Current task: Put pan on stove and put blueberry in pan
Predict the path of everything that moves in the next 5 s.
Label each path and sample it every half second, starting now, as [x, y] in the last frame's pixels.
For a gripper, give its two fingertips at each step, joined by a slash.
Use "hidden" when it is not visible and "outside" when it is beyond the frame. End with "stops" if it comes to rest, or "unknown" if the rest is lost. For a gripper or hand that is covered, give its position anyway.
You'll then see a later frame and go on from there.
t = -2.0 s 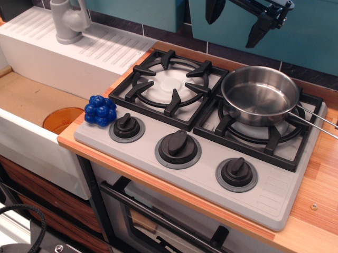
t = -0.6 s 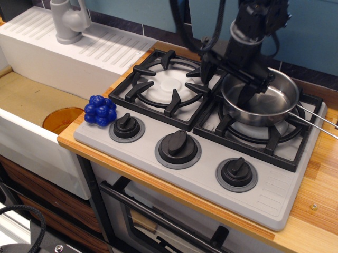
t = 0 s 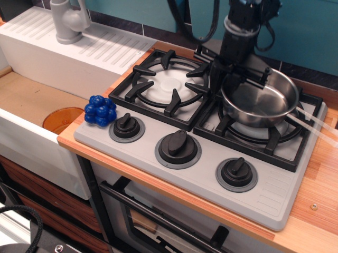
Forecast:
small steel pan with wire handle: [261, 98] [255, 81] [249, 51] [211, 30] [186, 24] [180, 43] [171, 57] [167, 63] stops
black robot gripper: [214, 92]/[226, 96] [213, 64]/[223, 69] [209, 28]/[218, 34] outside outside outside [137, 40]/[144, 50] [128, 38]/[146, 50] [132, 24]/[162, 44] [134, 19]/[164, 39] [131, 17]/[161, 40]

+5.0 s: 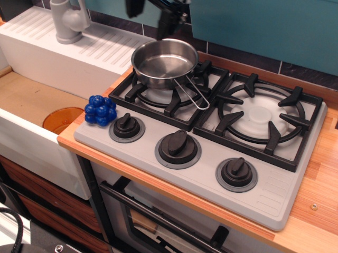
blue toy blueberry cluster: [100, 111] [100, 111] [100, 111] [100, 111] [100, 111] [99, 108] [91, 93] [112, 66] [134, 39] [156, 44] [168, 66]
black robot gripper: [131, 17]/[161, 40] [93, 37]/[124, 63] [77, 74]/[111, 101] [79, 88]/[112, 113] [81, 101]/[112, 122] [83, 103]/[111, 121] [76, 89]/[101, 106] [98, 61]/[124, 79] [120, 33]/[146, 51] [138, 30]/[166, 48] [139, 29]/[171, 50]

